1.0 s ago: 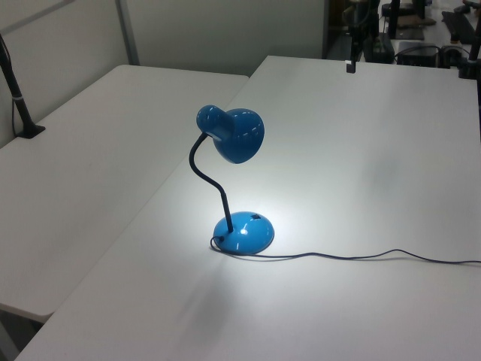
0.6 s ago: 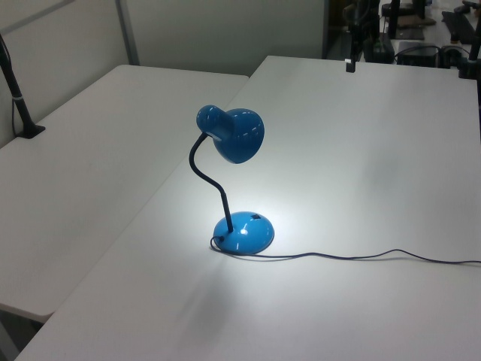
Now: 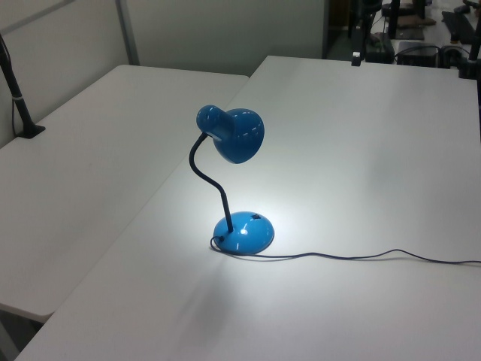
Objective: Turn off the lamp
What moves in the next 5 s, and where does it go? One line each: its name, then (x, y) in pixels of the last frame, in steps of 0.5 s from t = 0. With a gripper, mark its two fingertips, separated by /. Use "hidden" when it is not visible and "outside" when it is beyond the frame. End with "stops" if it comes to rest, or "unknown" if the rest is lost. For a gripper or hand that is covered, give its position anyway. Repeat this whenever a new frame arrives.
gripper: (360, 60)/(356, 67) (328, 105)/(328, 105) (305, 147)/(305, 147) (282, 169)/(282, 170) (265, 199)/(265, 199) (259, 204)/(259, 204) (260, 212)/(260, 212) (261, 218)/(261, 218) (271, 206)/(271, 206) (331, 109)/(331, 109) (365, 71)/(364, 77)

